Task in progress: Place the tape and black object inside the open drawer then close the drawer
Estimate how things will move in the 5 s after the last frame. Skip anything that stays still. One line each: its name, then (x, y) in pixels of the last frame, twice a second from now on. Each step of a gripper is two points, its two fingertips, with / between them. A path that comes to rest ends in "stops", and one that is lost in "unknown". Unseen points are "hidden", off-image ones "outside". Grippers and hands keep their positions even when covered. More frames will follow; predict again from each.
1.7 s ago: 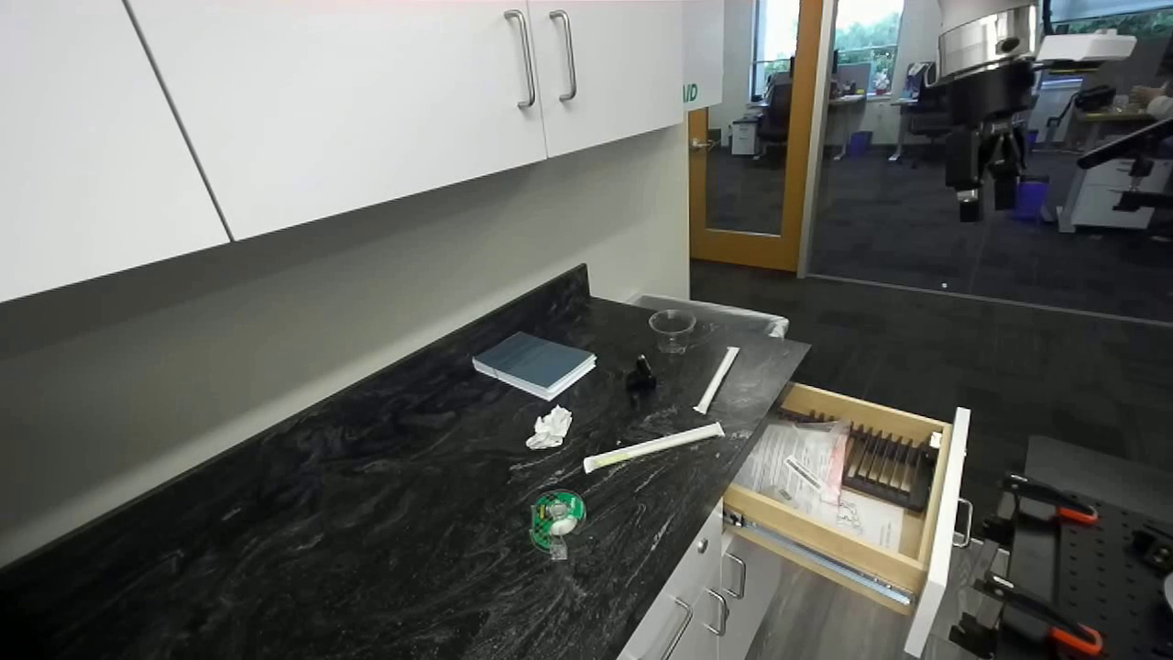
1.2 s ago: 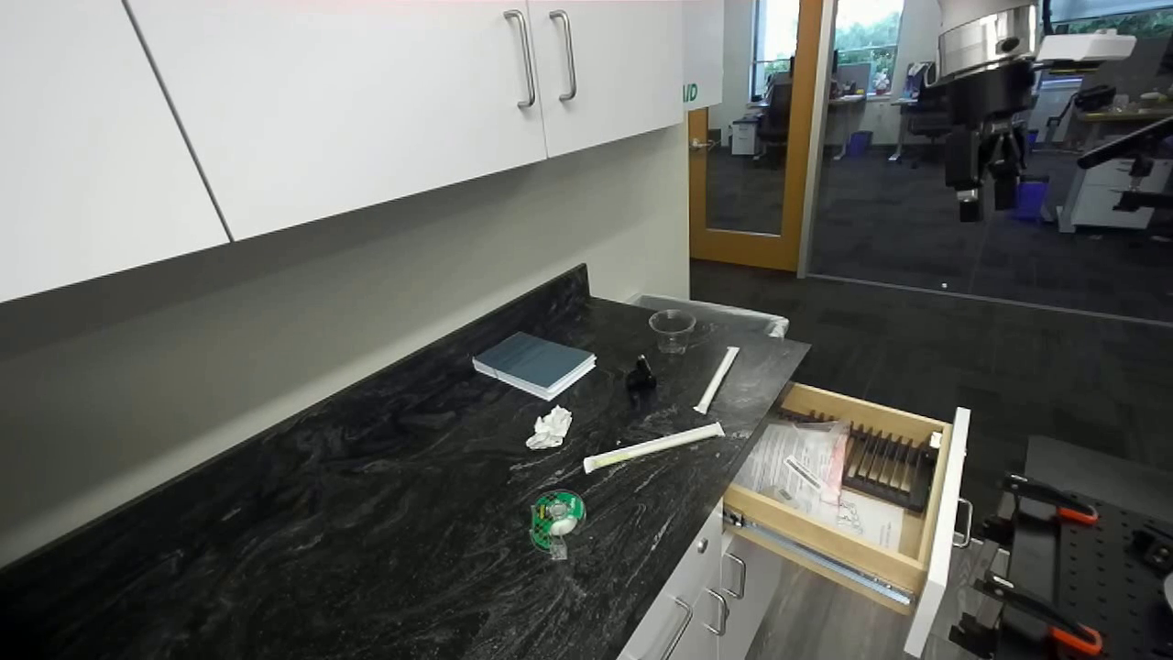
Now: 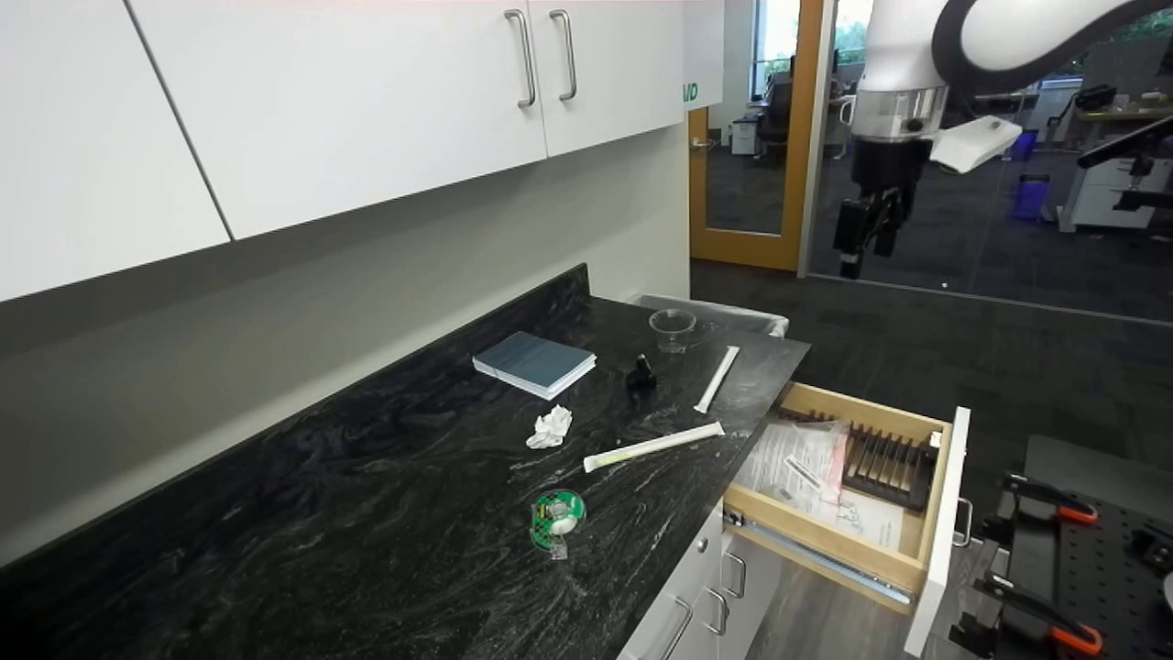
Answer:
gripper: (877, 257)/(847, 278) (857, 287)/(829, 313) (805, 330)/(766, 354) (730, 399)/(675, 424) (719, 411)/(662, 433) (659, 442)/(593, 454) (618, 462)/(555, 473) (617, 468)/(554, 478) (604, 479)/(543, 488) (587, 486)/(527, 495) (584, 496)/(524, 506)

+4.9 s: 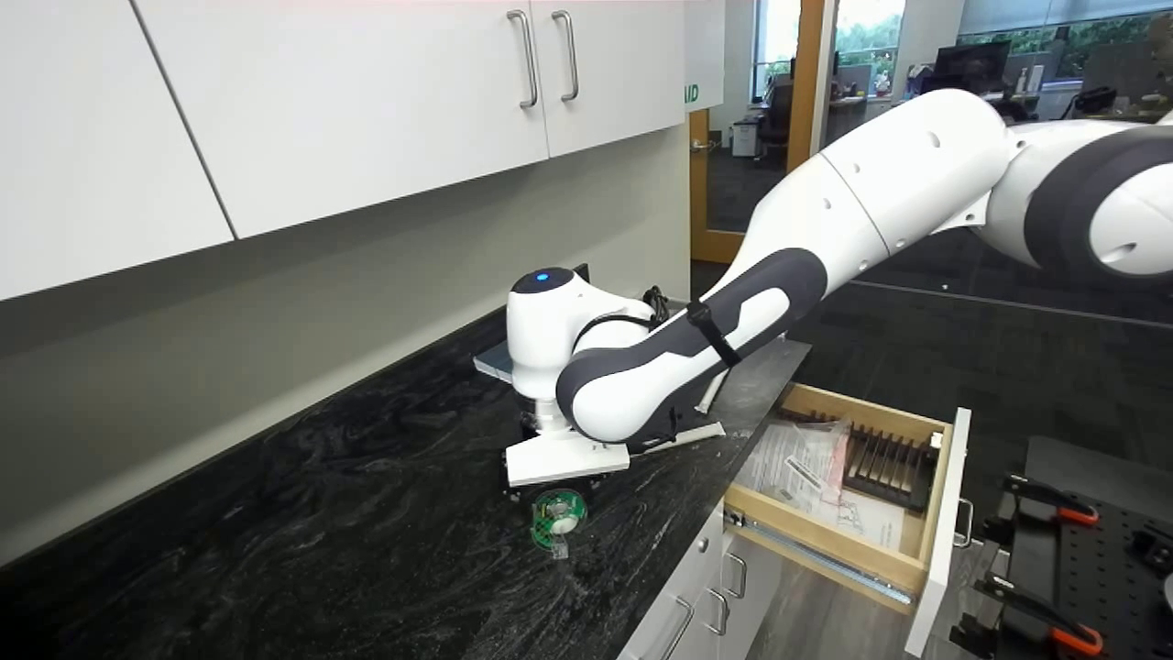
green tape dispenser: (557, 521) (554, 519) (552, 509) (577, 439) (633, 404) (696, 394) (758, 384) (813, 376) (832, 384) (834, 415) (826, 454)
gripper: (584, 495)/(524, 505) (581, 503)/(524, 514) (574, 500)/(523, 510) (602, 423)/(554, 429) (654, 397)/(608, 398) (667, 396)/(621, 398) (746, 381)/(697, 384) (847, 372)/(796, 371) (857, 376)/(806, 376) (863, 409)/(813, 407) (851, 459)/(804, 455)

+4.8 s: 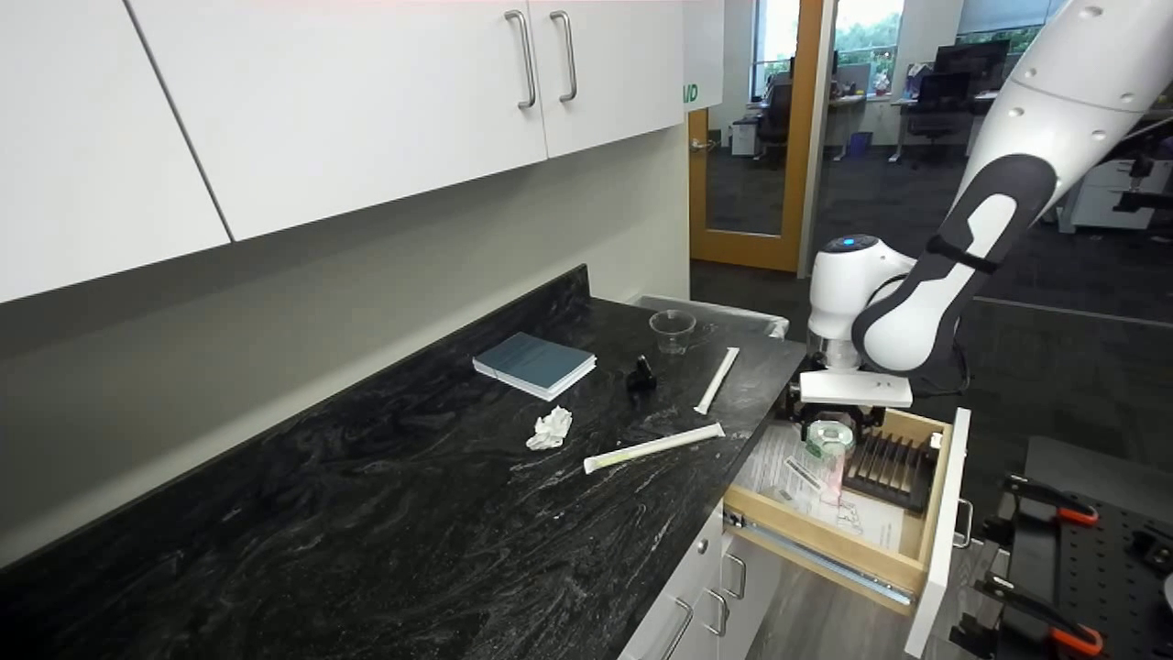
green tape dispenser: (828, 442) (824, 470) (821, 497) stops
gripper: (854, 439)/(806, 436) (851, 476)/(799, 470) (837, 450)/(783, 439) (818, 391)/(765, 379) (817, 377)/(763, 370) (766, 354)/(715, 343) (695, 341)/(649, 330) (675, 340)/(631, 333) (672, 350)/(629, 347) (667, 364)/(624, 361) (666, 367)/(624, 364)

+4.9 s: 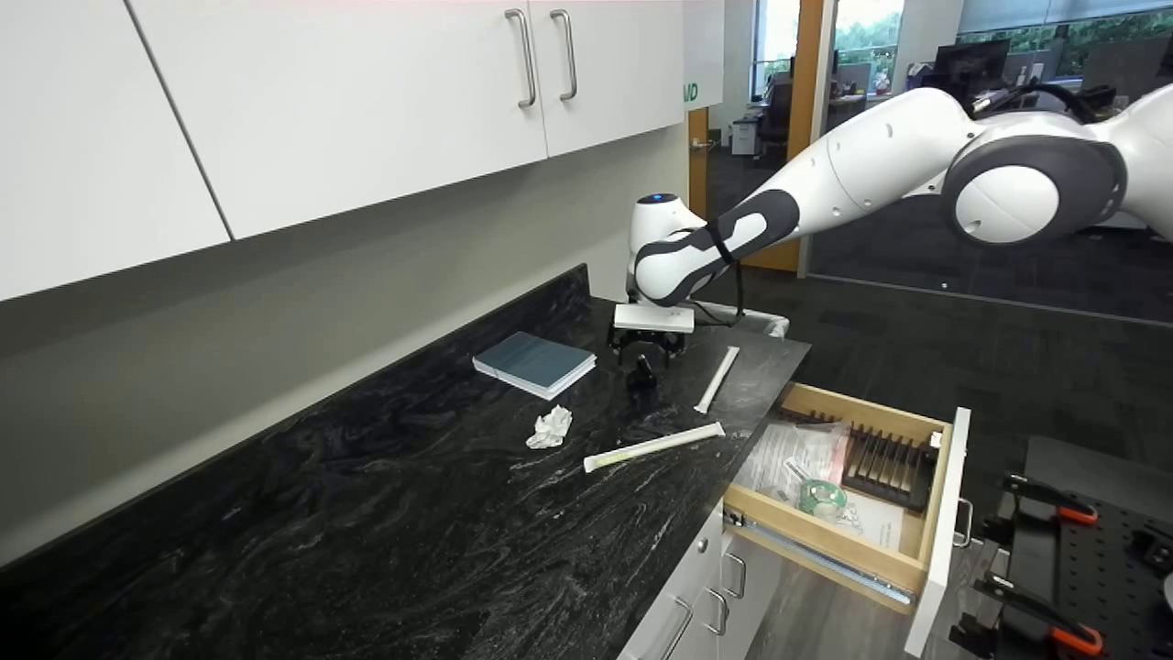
small black object: (642, 376) (641, 376) (636, 372) (664, 350) (692, 331) (710, 342) (769, 363) (843, 390) (861, 407) (853, 440) (862, 477)
gripper: (665, 366)/(623, 363) (660, 373)/(628, 371) (648, 370)/(636, 369) (666, 336)/(653, 335) (705, 330)/(692, 329) (719, 340)/(705, 340) (772, 357)/(757, 356) (852, 388)/(837, 388) (864, 400)/(849, 401) (862, 431)/(846, 432) (855, 448)/(818, 450)

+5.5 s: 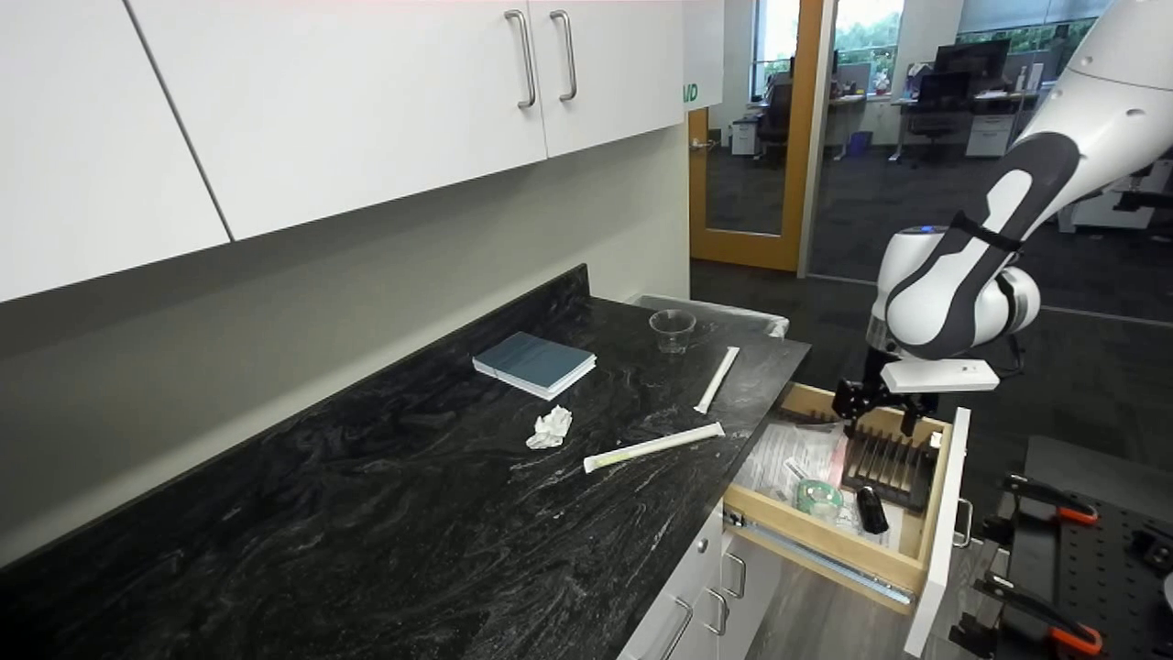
gripper: (902, 432)/(850, 434) (935, 409)/(878, 405) (938, 407)/(881, 402) (954, 406)/(895, 395) (976, 421)/(915, 409) (983, 428)/(921, 418) (960, 423)/(906, 410) (965, 412)/(945, 406) (982, 428)/(982, 428) (988, 434)/(987, 434) (987, 452)/(987, 451)

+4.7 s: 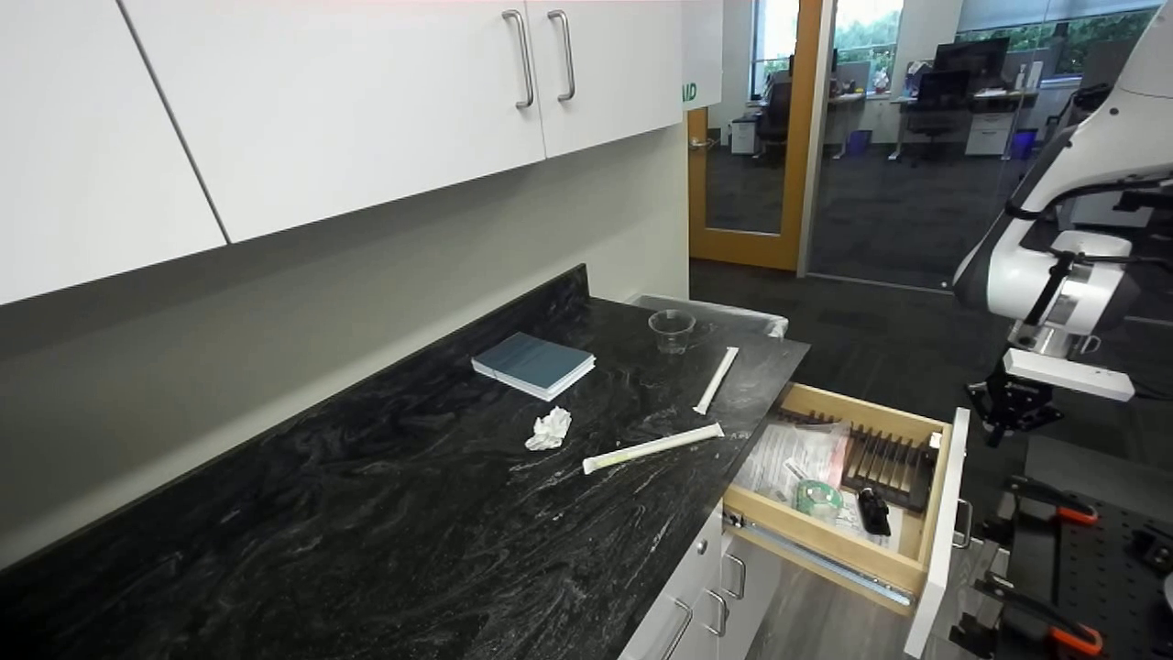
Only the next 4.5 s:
green tape dispenser: (817, 499) (816, 498) (806, 494) (790, 488) (780, 484) (762, 476) (739, 467) hidden hidden hidden
small black object: (874, 511) (873, 511) (861, 507) (841, 499) (830, 495) (809, 486) (768, 471) (740, 460) stops
wooden drawer with white front: (849, 499) (847, 498) (835, 493) (816, 486) (806, 482) (785, 474) (743, 458) (711, 447) stops
gripper: (995, 444)/(994, 444) (976, 455)/(976, 455) (964, 456)/(964, 455) (931, 469)/(931, 469) (919, 476)/(918, 476) (898, 464)/(898, 464) (848, 439)/(848, 438) (813, 428)/(813, 428) (831, 438)/(830, 438) (894, 435)/(893, 435)

